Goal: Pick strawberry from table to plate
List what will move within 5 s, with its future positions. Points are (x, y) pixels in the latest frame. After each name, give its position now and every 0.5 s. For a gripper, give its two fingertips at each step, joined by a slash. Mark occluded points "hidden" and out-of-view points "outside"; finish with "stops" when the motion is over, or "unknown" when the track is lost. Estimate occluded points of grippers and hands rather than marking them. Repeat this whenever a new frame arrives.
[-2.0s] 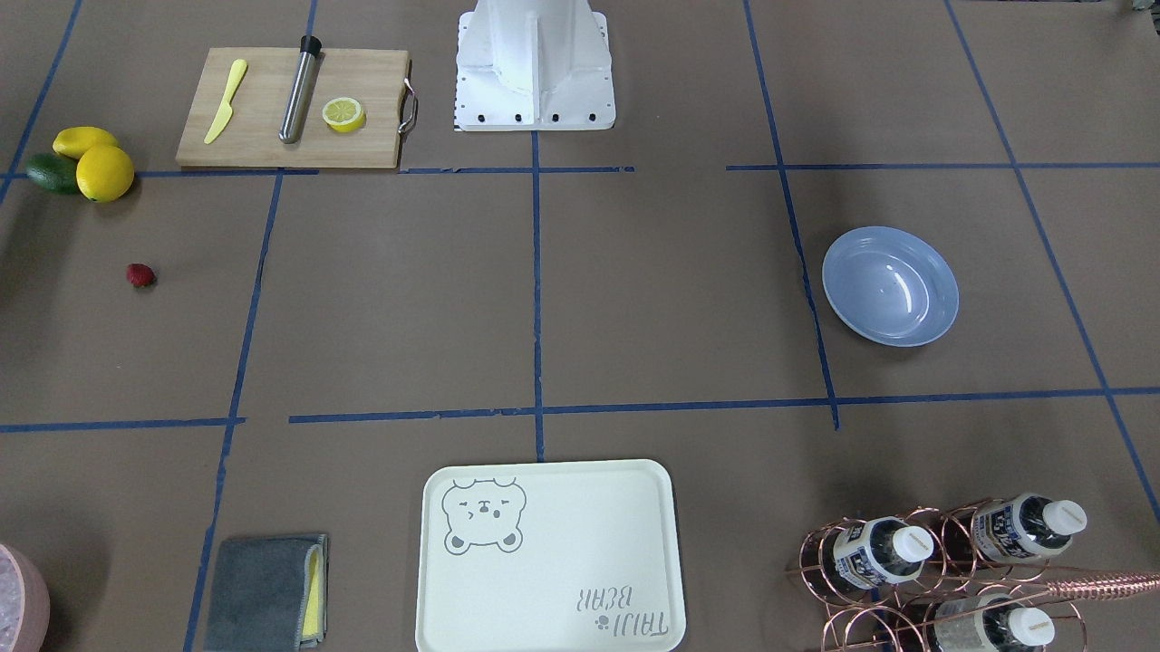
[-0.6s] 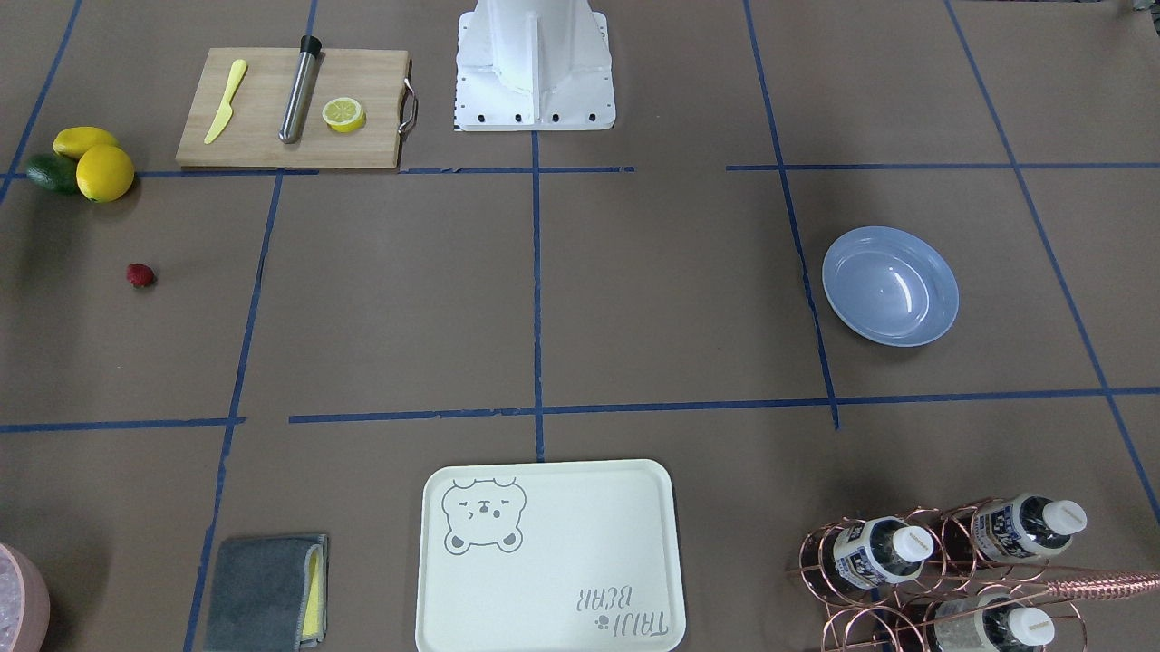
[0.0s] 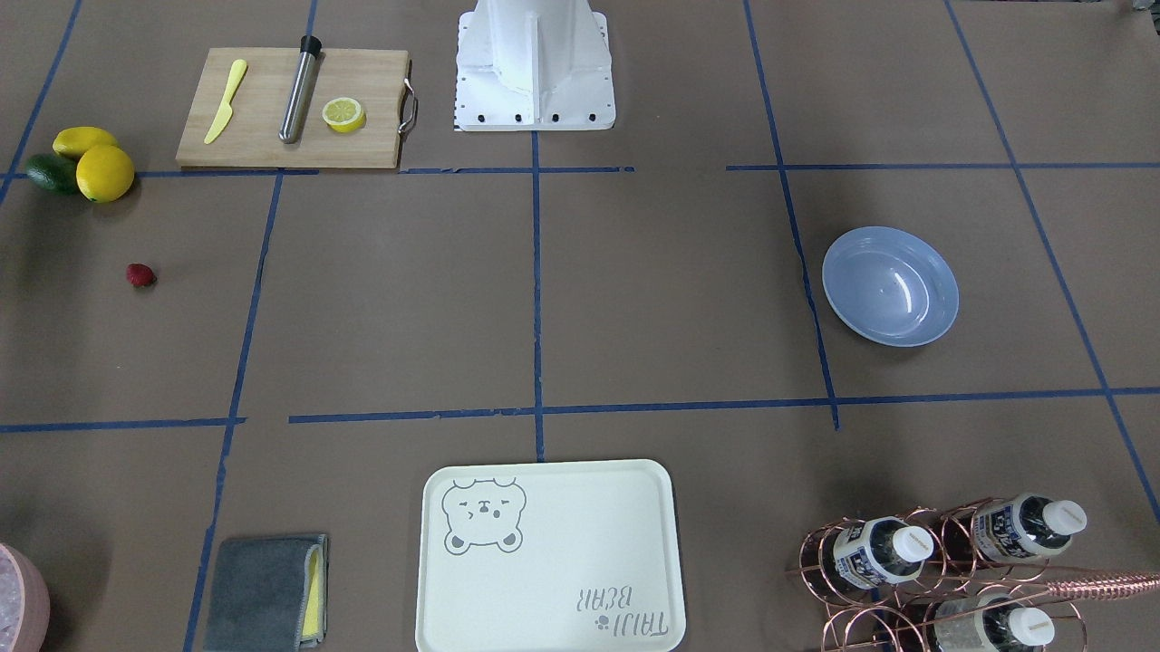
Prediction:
blue plate: (890, 286) (890, 286) (886, 286) (882, 285) (877, 284) (763, 280) (641, 275) (557, 271) (547, 271) (537, 270) (531, 270)
robot's left gripper: outside (1094, 306)/(1025, 277) (1009, 314)/(961, 301) (977, 312)/(942, 302) (945, 305)/(942, 304) (883, 283)/(880, 282) (726, 302)/(723, 301) (614, 281)/(611, 280) (604, 286)/(601, 286) (598, 286)/(592, 284) (606, 288)/(589, 283)

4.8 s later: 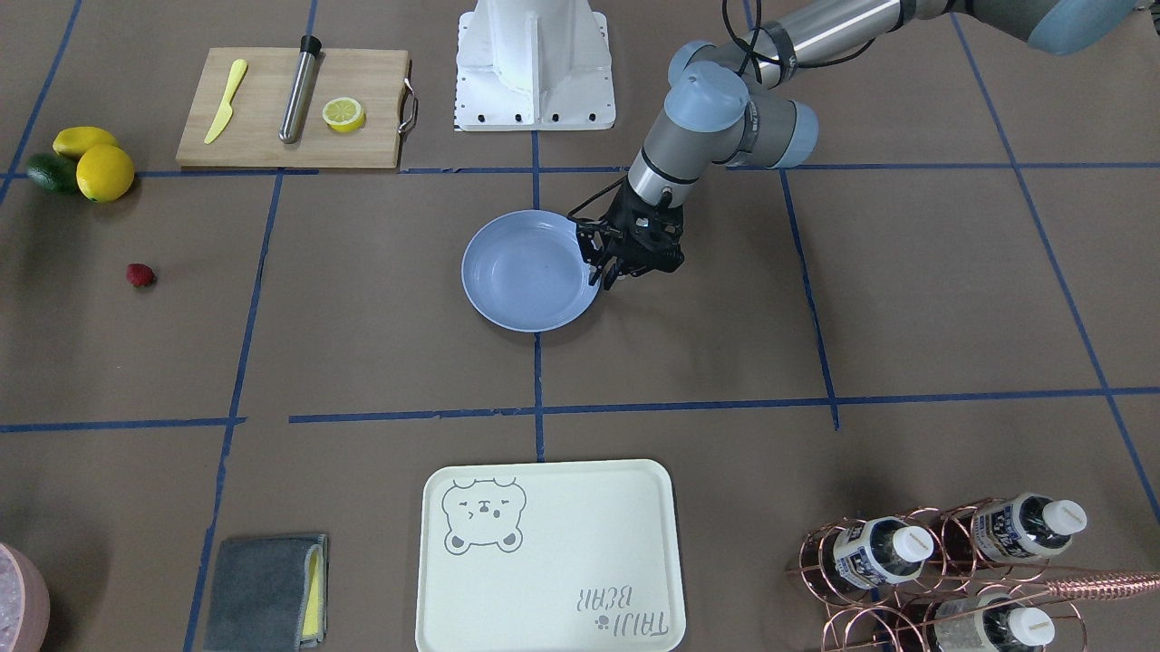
robot's left gripper: (601, 287)/(591, 284) (645, 296)/(602, 284) (846, 332)/(769, 310) outside/(1122, 311) outside outside stops
robot's right gripper: outside outside outside outside outside (40, 271)/outside (123, 275)/(51, 289) (160, 273)/(94, 284) (166, 274)/(108, 284) (159, 278)/(114, 286) (154, 284)/(131, 288)

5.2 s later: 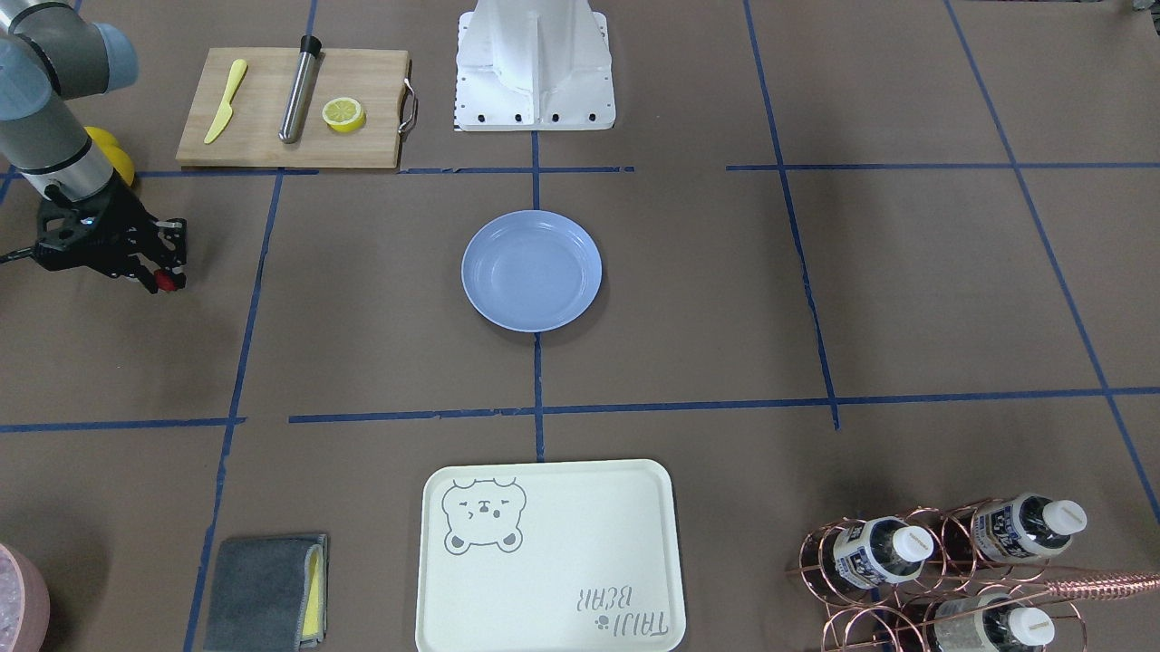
red strawberry: (165, 279) (305, 279) (445, 279) (505, 278) (528, 277) stops
robot's right gripper: (176, 286)/(153, 291) (321, 292)/(297, 296) (477, 286)/(453, 286) (541, 297)/(519, 295) (546, 291)/(524, 289) (541, 289)/(519, 286) (543, 285)/(521, 282) (561, 282)/(511, 278) (504, 319)/(433, 319) (197, 397)/(105, 417) outside

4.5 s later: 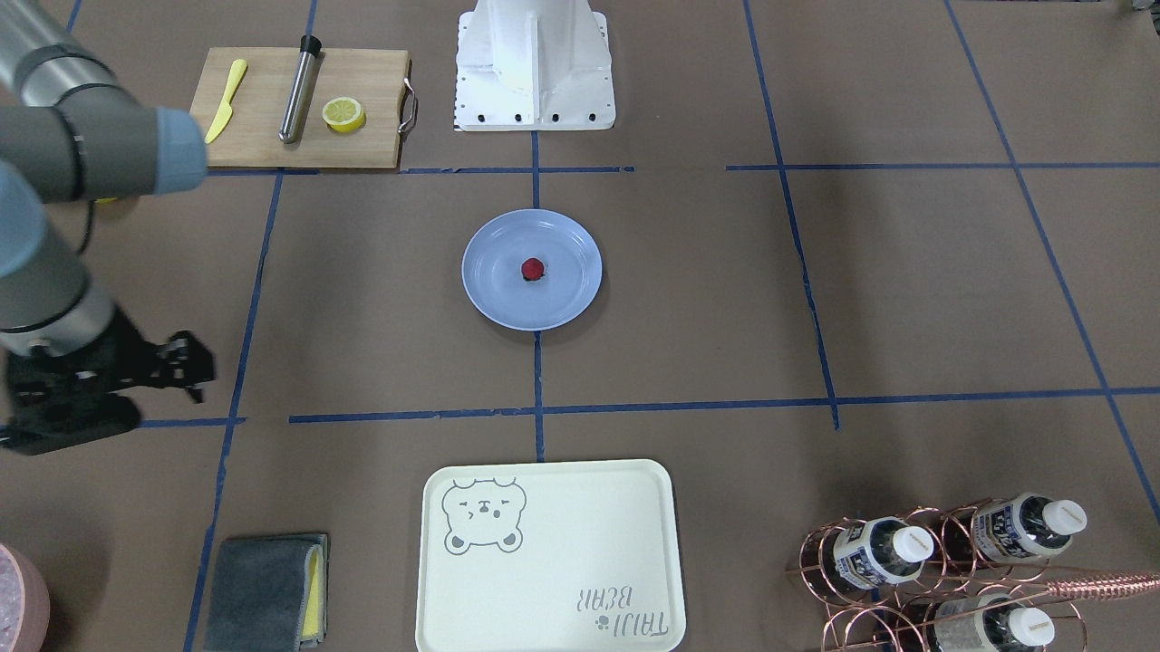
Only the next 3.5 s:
robot's right gripper: (200, 397)/(108, 416) outside outside outside stops

